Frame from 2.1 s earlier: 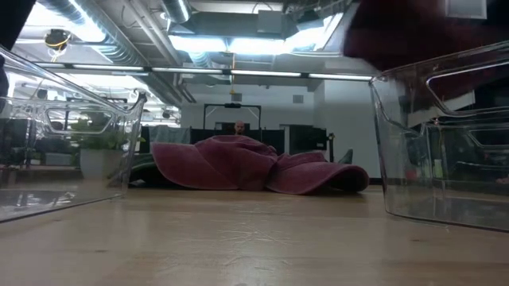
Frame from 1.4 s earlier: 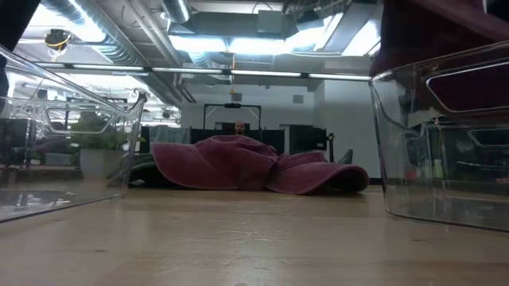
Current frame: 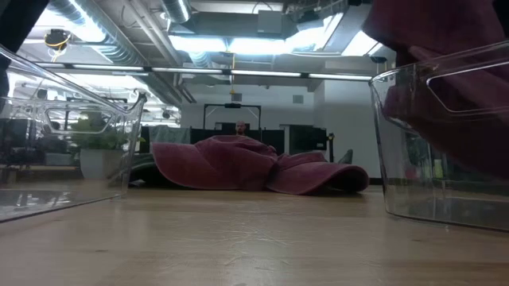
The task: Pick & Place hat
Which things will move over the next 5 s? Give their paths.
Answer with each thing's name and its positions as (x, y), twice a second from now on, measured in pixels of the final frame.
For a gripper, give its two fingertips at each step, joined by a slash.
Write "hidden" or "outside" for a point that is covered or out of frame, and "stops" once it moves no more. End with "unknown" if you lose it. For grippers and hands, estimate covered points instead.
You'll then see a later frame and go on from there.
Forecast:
maroon baseball cap: (452, 84) (447, 84) (457, 84) (454, 85) (453, 85) (454, 85) (465, 84) (465, 99) (458, 114) stops
robot's right gripper: outside outside outside outside outside/(458, 12) outside/(461, 4) outside outside outside outside outside

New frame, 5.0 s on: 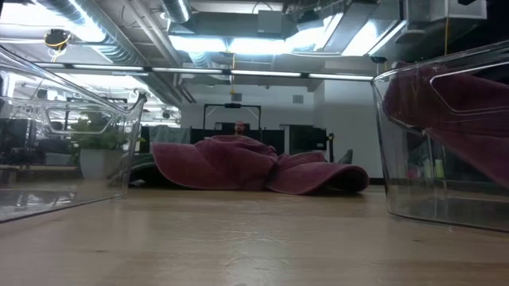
maroon baseball cap: (216, 164) (216, 164) (216, 164) (216, 164) (216, 164) (216, 163) (217, 162) (230, 144) (244, 102) (247, 65) (243, 42)
robot's left gripper: outside (233, 26)/(247, 10) (243, 69)/(252, 60) (258, 109)/(263, 106) (255, 143)/(257, 146) (252, 148)/(253, 149) (252, 148)/(252, 148) (254, 115)/(254, 115) (250, 63)/(250, 63) (254, 19)/(254, 19) outside
robot's right gripper: outside outside (395, 1)/(388, 14) (390, 3)/(387, 18) (387, 7)/(386, 21) (387, 6)/(386, 21) (387, 7)/(386, 21) (386, 4)/(385, 19) (372, 1)/(373, 18) (360, 9)/(362, 23) (362, 4)/(364, 19)

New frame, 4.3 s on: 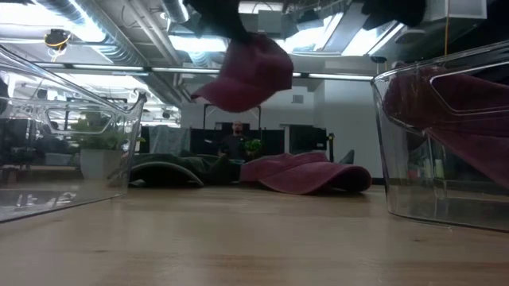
maroon baseball cap: (248, 74) (244, 51) (241, 29) (237, 6) (225, 10) (224, 10) (224, 8) (240, 9) (251, 16) (248, 15) (262, 19)
robot's left gripper: (249, 41)/(249, 41) outside outside outside outside outside outside outside outside stops
robot's right gripper: (363, 5)/(365, 20) (358, 11)/(360, 25) outside/(367, 7) outside outside outside outside outside outside outside outside

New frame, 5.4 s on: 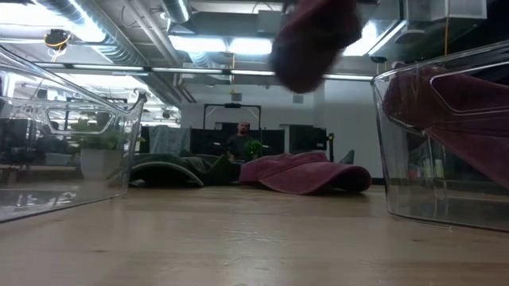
maroon baseball cap: (315, 36) (352, 15) (374, 3) hidden hidden hidden (453, 56) (452, 64) (449, 76) (451, 82) (452, 86)
robot's right gripper: outside outside outside outside outside outside outside outside (501, 19)/(487, 28) outside/(491, 20) outside/(440, 3)

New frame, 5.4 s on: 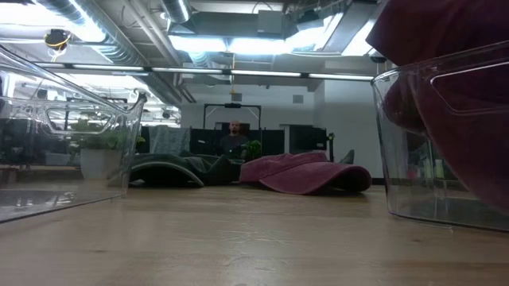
maroon baseball cap: (453, 89) (453, 91) (453, 91) (452, 93) (450, 93) (456, 85) (462, 78) stops

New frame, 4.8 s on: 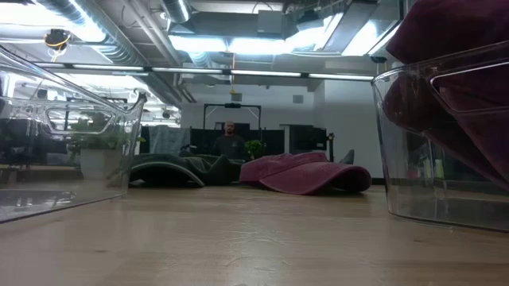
robot's left gripper: outside outside outside outside outside (116, 7)/outside (108, 49)/(91, 33) (103, 47)/(84, 32) stops
robot's right gripper: outside outside outside/(349, 2) (330, 14)/(330, 35) (321, 34)/(324, 54) (319, 38)/(323, 58) (331, 53)/(335, 70) (339, 56)/(340, 72) (344, 54)/(340, 69) (316, 88)/(312, 98) (281, 117)/(278, 118)

